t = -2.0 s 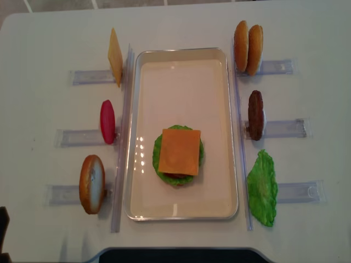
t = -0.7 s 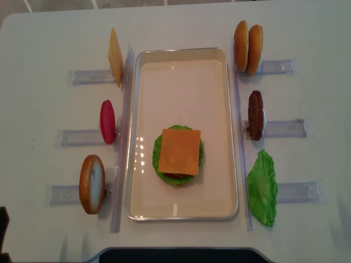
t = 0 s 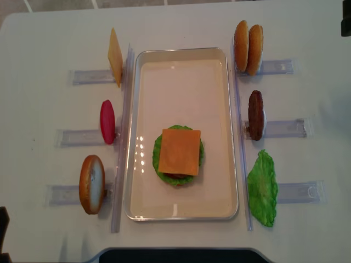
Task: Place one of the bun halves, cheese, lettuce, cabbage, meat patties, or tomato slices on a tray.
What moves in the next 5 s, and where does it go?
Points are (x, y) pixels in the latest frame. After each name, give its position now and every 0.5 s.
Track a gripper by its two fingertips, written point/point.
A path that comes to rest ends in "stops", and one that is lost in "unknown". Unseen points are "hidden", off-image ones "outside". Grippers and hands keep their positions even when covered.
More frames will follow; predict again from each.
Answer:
right gripper: (343, 36)/(350, 36) (323, 11)/(350, 10) outside outside outside outside (227, 19)/(255, 18) (227, 32)/(255, 30) (228, 34)/(254, 33) (227, 36)/(254, 35) (227, 43)/(252, 42)

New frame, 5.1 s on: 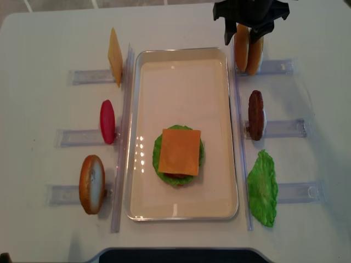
sesame top bun half: (241, 46) (239, 44) (241, 44) (242, 43) (244, 37) (245, 21) (238, 12) (220, 28) (203, 75) (193, 107) (173, 115)
right gripper: (227, 44)/(252, 43) (230, 40)/(246, 40) (235, 39)/(248, 38) (238, 39)/(250, 37) (240, 31)/(252, 31) (241, 14)/(254, 14) (235, 2)/(249, 2) (219, 17)/(234, 19) (205, 66)/(221, 69) (196, 99)/(211, 103) (176, 107)/(191, 111)

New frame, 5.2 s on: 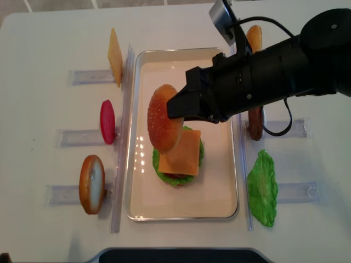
sesame top bun half: (165, 119) (164, 135) (168, 141) (171, 147) (172, 148) (173, 147) (177, 148) (179, 150) stops
right gripper: (168, 110)/(183, 115) (166, 125)/(181, 129) (171, 132)/(184, 136) (173, 137)/(187, 140) (174, 138)/(188, 141) (176, 136)/(189, 140) (179, 138)/(196, 144) (189, 120)/(211, 125) (202, 96)/(229, 98) (217, 70)/(248, 69) (275, 53)/(304, 51)

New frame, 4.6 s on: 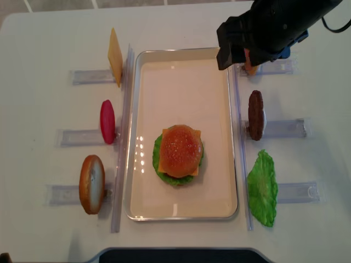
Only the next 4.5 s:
right gripper: (220, 66)/(252, 64) (282, 51)/(311, 49) (324, 41)/(350, 39) outside outside outside outside outside outside outside

